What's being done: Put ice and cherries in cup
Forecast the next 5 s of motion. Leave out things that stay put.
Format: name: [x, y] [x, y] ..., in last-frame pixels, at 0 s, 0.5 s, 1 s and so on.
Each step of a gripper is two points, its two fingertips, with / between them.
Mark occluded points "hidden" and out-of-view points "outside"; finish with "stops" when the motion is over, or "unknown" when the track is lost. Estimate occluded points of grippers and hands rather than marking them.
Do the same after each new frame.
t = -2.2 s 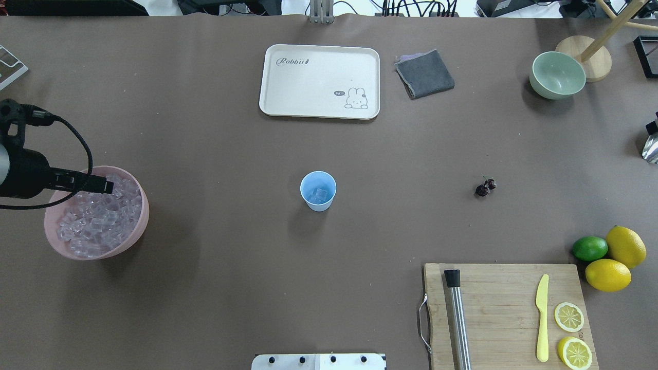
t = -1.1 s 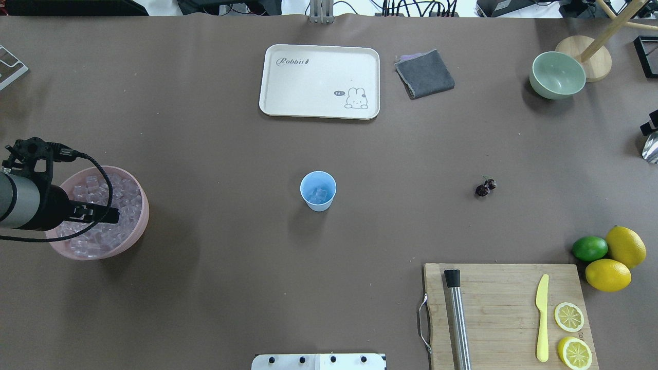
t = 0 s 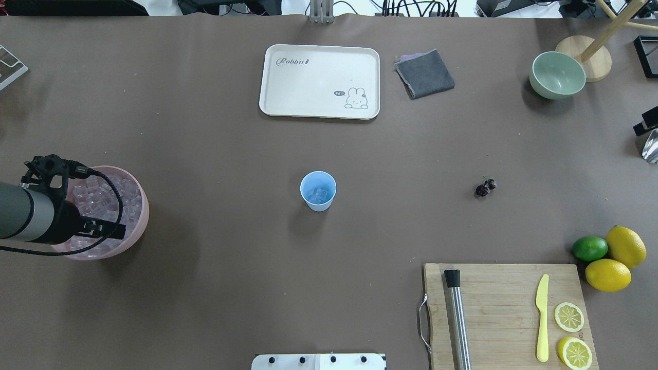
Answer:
robot's left gripper: [80, 228]/[122, 234] [79, 228]/[121, 235] [69, 229]/[110, 239] [71, 230]/[109, 240] [71, 235]/[109, 246] [69, 238]/[107, 248] [69, 239]/[107, 250] [75, 241]/[107, 250] [84, 243]/[103, 248] [85, 241]/[104, 246] [81, 230]/[100, 234]

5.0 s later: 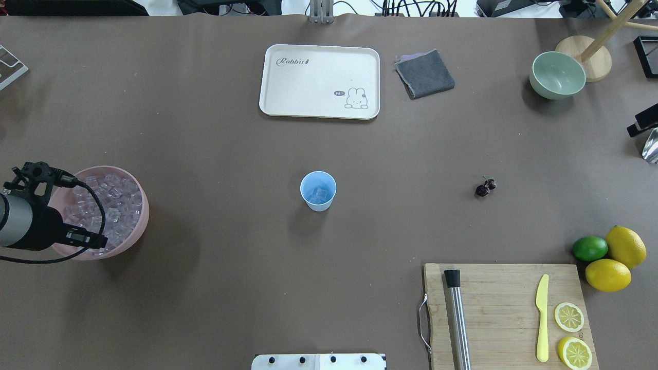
clear ice cube: [101, 249] [97, 219] [174, 188] [245, 167] [285, 171] [324, 176] [324, 186] [323, 190] [321, 195] stops
robot's left gripper: [82, 232]/[101, 236] [86, 205]/[105, 209] [154, 170]/[172, 174] [243, 154]/[262, 158] [290, 154]/[309, 158] [312, 170]/[330, 173] [315, 178]/[333, 182] [312, 180]/[330, 183] [307, 179]/[332, 183] [293, 171]/[330, 176] [238, 132]/[274, 135]
robot's right gripper: [632, 132]/outside [630, 132]/outside [630, 133]/outside [631, 135]/outside [631, 134]/outside [630, 133]/outside [629, 132]/outside [628, 130]/outside [627, 129]/outside [625, 125]/outside [611, 121]/[650, 117]

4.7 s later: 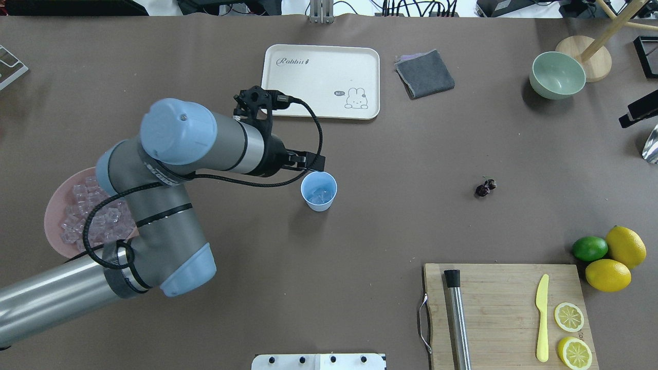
robot's left gripper: [277, 159]/[315, 163] [214, 115]/[250, 117] [115, 65]/[147, 66] [54, 55]/[84, 57] [36, 54]/[66, 58] stops
robot's right gripper: [623, 123]/outside [592, 124]/[632, 121] [542, 134]/[583, 138] [494, 158]/[534, 169] [457, 171]/[494, 184] [465, 164]/[503, 178] [473, 163]/[510, 177] [472, 167]/[508, 181] [472, 173]/[502, 185] [475, 176]/[497, 184] [478, 175]/[494, 181]

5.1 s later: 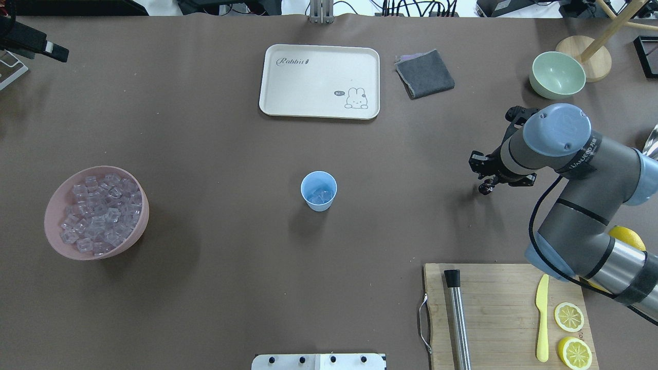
pair of dark cherries: [486, 186] [487, 182] [490, 179] [437, 174] [385, 169] [342, 169] [327, 177] [323, 187] stops
robot's left gripper: [36, 53]/[66, 56] [36, 53]/[66, 56] [36, 52]/[66, 56] [36, 53]/[66, 56] [34, 56]/[65, 59] [27, 68]/[58, 70] [14, 80]/[45, 83] [9, 83]/[40, 86] [8, 85]/[38, 87] [2, 83]/[32, 86] outside/[4, 102]
robot's right gripper: [480, 175]/[493, 180] [483, 173]/[492, 177] [491, 168]/[491, 168] [471, 149]/[471, 149] [392, 148]/[392, 148] [329, 160]/[329, 160] [311, 172]/[312, 172] [311, 182]/[311, 182] [311, 185]/[314, 186] [298, 180]/[331, 186] [334, 155]/[374, 165]

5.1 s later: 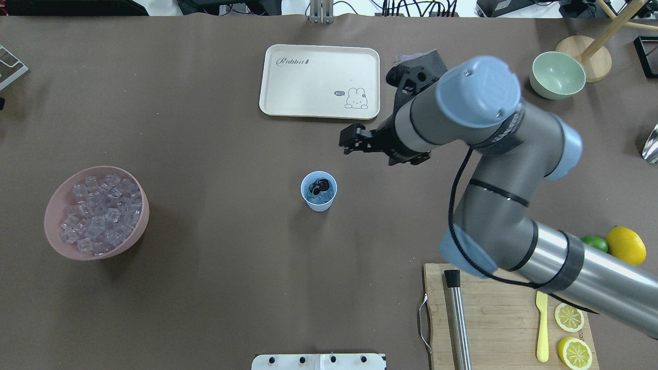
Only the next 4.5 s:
robot's right gripper: [350, 149]/[390, 159] [462, 138]/[501, 140] [596, 139]/[636, 133] outside outside outside outside outside stops

